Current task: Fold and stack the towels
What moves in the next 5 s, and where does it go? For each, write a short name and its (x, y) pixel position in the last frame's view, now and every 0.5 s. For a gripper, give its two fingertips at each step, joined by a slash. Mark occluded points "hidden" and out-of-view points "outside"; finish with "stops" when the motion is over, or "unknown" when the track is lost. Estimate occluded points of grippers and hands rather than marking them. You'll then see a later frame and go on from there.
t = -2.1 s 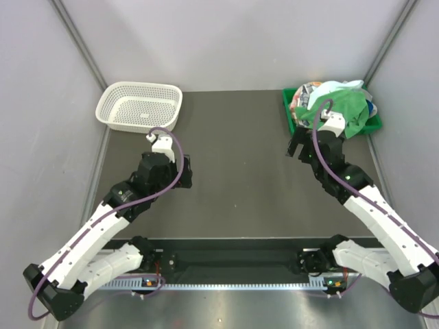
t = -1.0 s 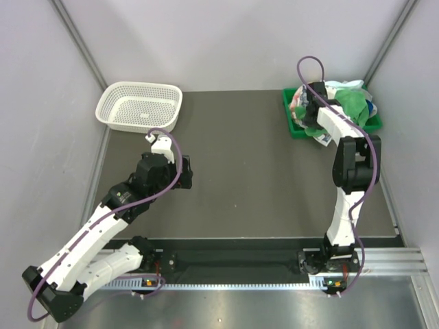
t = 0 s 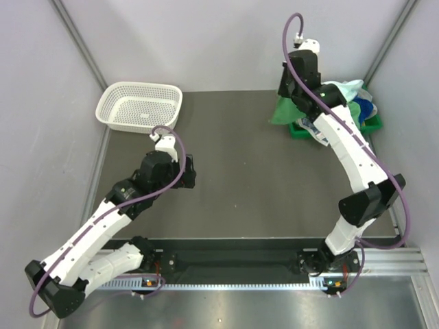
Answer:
green towel: (314, 111) (277, 126) (261, 137) (257, 141) (257, 141) (256, 140) (256, 143) (245, 135) (228, 136) (235, 149) (233, 156)
robot's left gripper: (171, 171)/(195, 173) (198, 165)/(217, 165) (221, 155)/(238, 158) (226, 150)/(244, 151) (232, 146)/(249, 148) (231, 146)/(234, 146) (221, 142)/(221, 142) (205, 115)/(205, 115) (190, 81)/(190, 81) (200, 76)/(200, 76) (203, 105)/(207, 103)
robot's right gripper: (285, 84)/(285, 84) (247, 86)/(247, 86) (240, 87)/(240, 87) (240, 87)/(240, 87) (239, 87)/(239, 87) (237, 88)/(237, 88) (238, 92)/(238, 92) (237, 90)/(237, 90) (270, 68)/(270, 68) (248, 75)/(248, 75) (245, 103)/(252, 109)

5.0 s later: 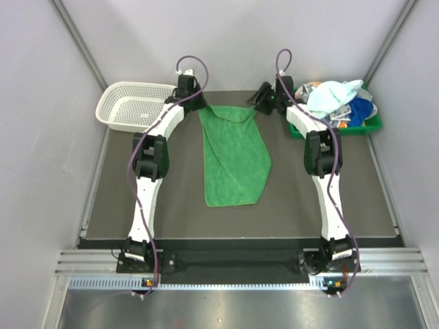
green towel: (233, 156) (233, 156) (233, 156) (233, 156) (233, 156) (230, 151) (228, 145) (226, 139) stops
robot's left gripper: (203, 105)/(207, 104) (198, 114)/(208, 110) (194, 193)/(203, 190) (200, 199)/(207, 197) (209, 200)/(209, 200) (210, 190)/(210, 190) (195, 174)/(195, 174) (192, 172)/(192, 172) (192, 171)/(192, 171) stops
robot's right gripper: (245, 103)/(252, 109) (252, 109)/(264, 114) (268, 168)/(279, 170) (262, 180)/(273, 181) (263, 181)/(269, 182) (262, 178)/(263, 178) (239, 140)/(245, 140) (250, 160)/(257, 160) (245, 161)/(250, 162) (245, 157)/(250, 158) (247, 157)/(251, 157)

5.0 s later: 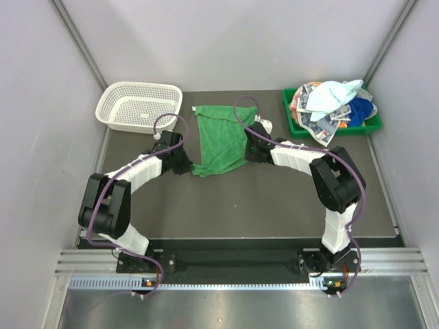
green towel: (226, 139) (226, 139) (226, 139) (227, 138) (226, 139) (223, 148) (223, 169) (223, 175) stops
robot's left gripper: (193, 168)/(193, 168) (193, 169)/(193, 169) (193, 169)/(193, 169) (192, 167)/(192, 167) (190, 156)/(190, 156) (184, 179)/(184, 179) (183, 210)/(183, 210) (176, 219)/(184, 214) (186, 168)/(191, 164) (190, 130)/(196, 128) (184, 128)/(191, 127)
robot's right gripper: (247, 157)/(251, 157) (249, 161)/(252, 162) (248, 160)/(251, 160) (259, 159)/(259, 159) (276, 159)/(276, 159) (274, 190)/(274, 190) (269, 219)/(269, 219) (261, 227)/(275, 221) (261, 160)/(270, 160) (235, 118)/(244, 117) (229, 116)/(239, 114)

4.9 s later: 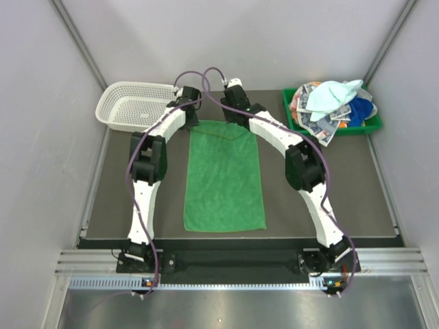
robot's right gripper: (230, 117)/(239, 114) (230, 118)/(239, 114) (233, 128)/(241, 125) (240, 132)/(244, 131) (241, 128)/(244, 127) (234, 125)/(241, 123) (235, 129)/(242, 127) (235, 130)/(242, 128) (237, 134)/(242, 132) (240, 137)/(241, 137) (246, 136)/(246, 136)

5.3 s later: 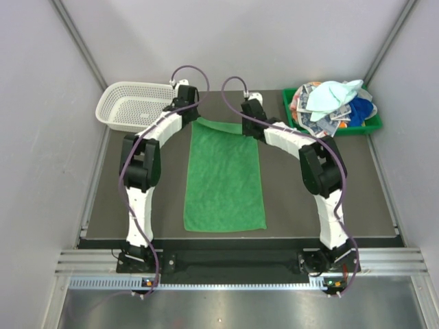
green towel: (224, 177) (224, 173) (224, 168) (224, 185) (224, 190) (224, 192) stops
robot's left gripper: (192, 116)/(192, 116) (189, 103)/(189, 103) (184, 97)/(184, 97) (183, 131)/(183, 131) (178, 167)/(178, 167) (178, 164)/(178, 164) (179, 166)/(179, 166) (183, 194)/(183, 194) (181, 184)/(181, 184) (181, 187)/(181, 187) (184, 212)/(184, 212)
robot's right gripper: (247, 129)/(247, 129) (251, 116)/(251, 116) (253, 104)/(253, 104) (262, 140)/(262, 140) (258, 173)/(258, 173) (260, 169)/(260, 169) (261, 172)/(261, 172) (260, 189)/(260, 189) (260, 186)/(260, 186) (259, 187)/(259, 187) (261, 205)/(261, 205)

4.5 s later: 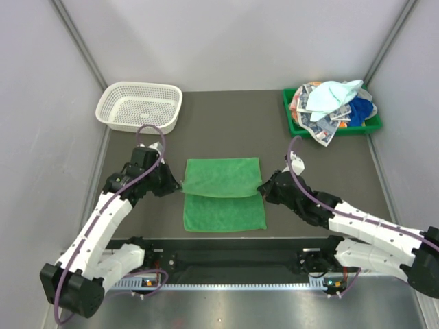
robot's left gripper: (181, 188)/(181, 188) (185, 211)/(185, 211) (183, 198)/(183, 198) (183, 210)/(183, 210) (187, 224)/(187, 223) (184, 220)/(187, 218) (182, 221)/(188, 218) (183, 222)/(188, 219) (183, 224)/(188, 221) (187, 223)/(187, 223) (189, 215)/(189, 215)
robot's right gripper: (259, 188)/(259, 188) (261, 205)/(261, 205) (261, 199)/(261, 199) (259, 210)/(259, 210) (260, 217)/(263, 217) (258, 209)/(264, 211) (255, 212)/(265, 213) (259, 212)/(261, 212) stops

